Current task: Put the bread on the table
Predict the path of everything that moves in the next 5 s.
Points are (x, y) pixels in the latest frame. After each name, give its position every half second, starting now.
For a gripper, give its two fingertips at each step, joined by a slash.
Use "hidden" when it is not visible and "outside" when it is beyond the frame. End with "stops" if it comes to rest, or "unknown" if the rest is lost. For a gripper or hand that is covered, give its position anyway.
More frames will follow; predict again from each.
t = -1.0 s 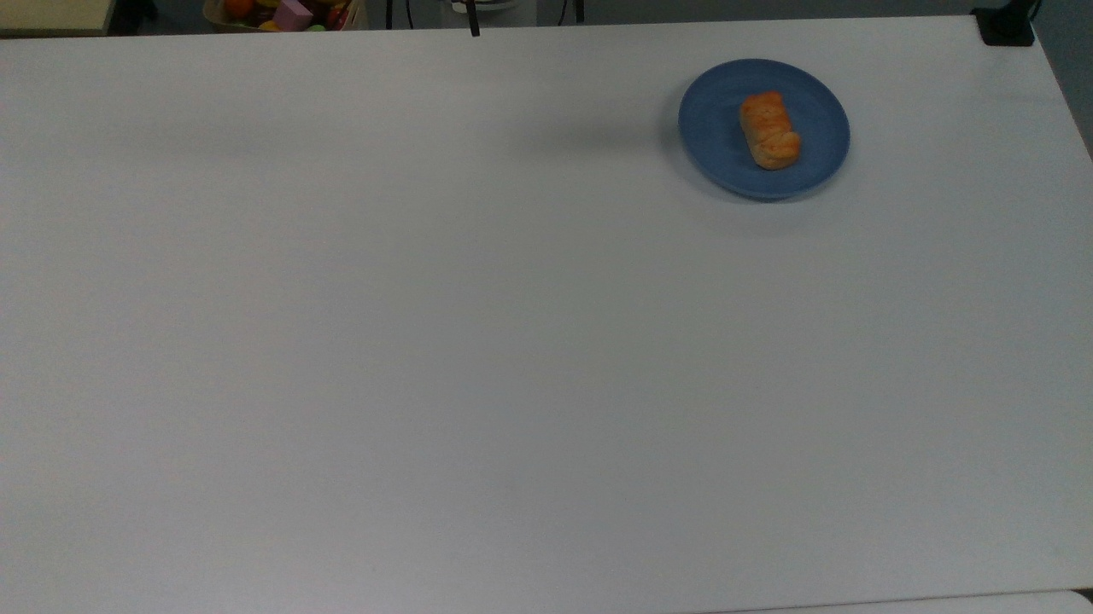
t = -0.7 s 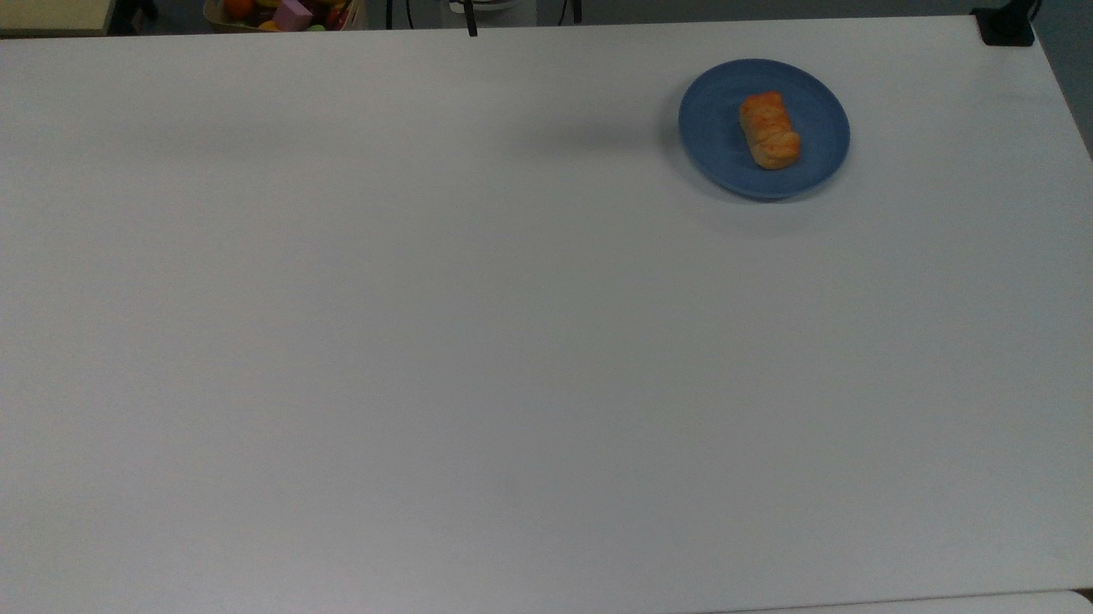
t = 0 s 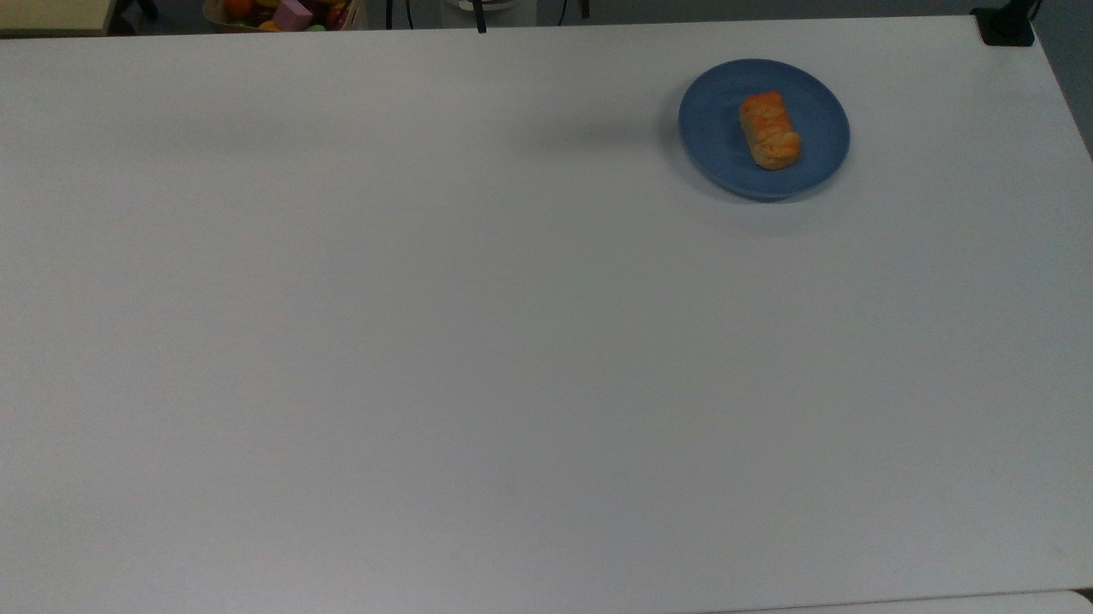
golden bread roll: (770, 130) (770, 130) (770, 130) (770, 130) (770, 130) (772, 130) (776, 129) (773, 113) (740, 58) (622, 12) (484, 15)
gripper: (487, 19)/(580, 6) outside outside (739, 29)/(806, 5) (754, 89)/(816, 71) (750, 137)/(810, 122) (758, 144)/(786, 138) (761, 132)/(781, 127) (732, 63)/(756, 60) (605, 10)/(632, 6) (453, 11)/(484, 6)

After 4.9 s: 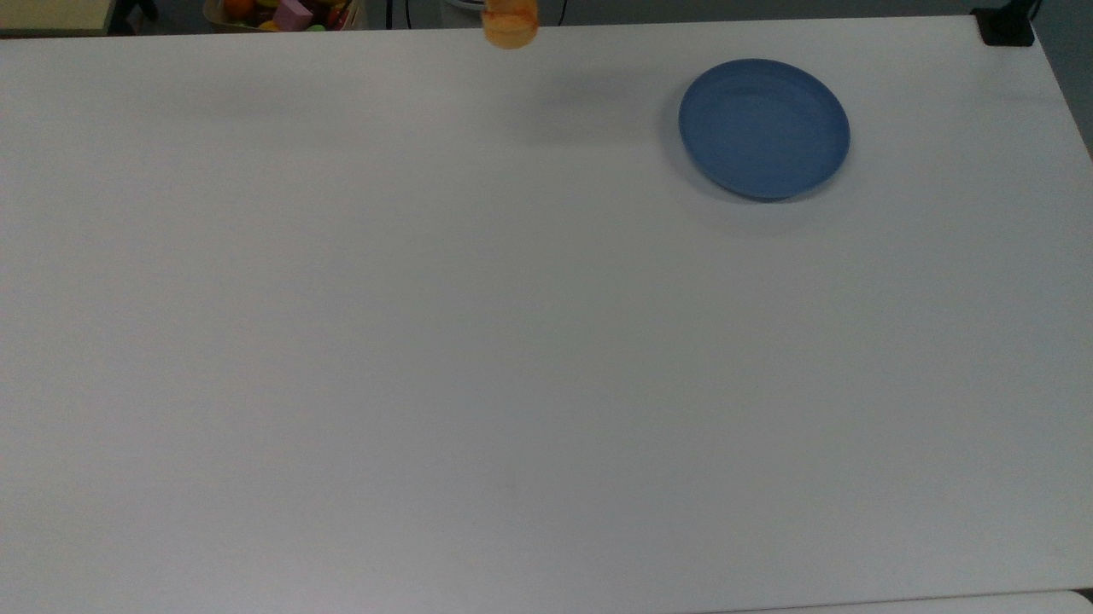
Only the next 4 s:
golden bread roll: (511, 10) (388, 33) (367, 102) (362, 158) (369, 176) stops
gripper: (489, 8)/(519, 3) (372, 32)/(405, 28) (335, 131)/(368, 129) (346, 178)/(380, 176) (345, 191)/(395, 188) (340, 168)/(413, 164) (371, 78)/(457, 85) (461, 27)/(553, 25) (478, 23)/(573, 9)

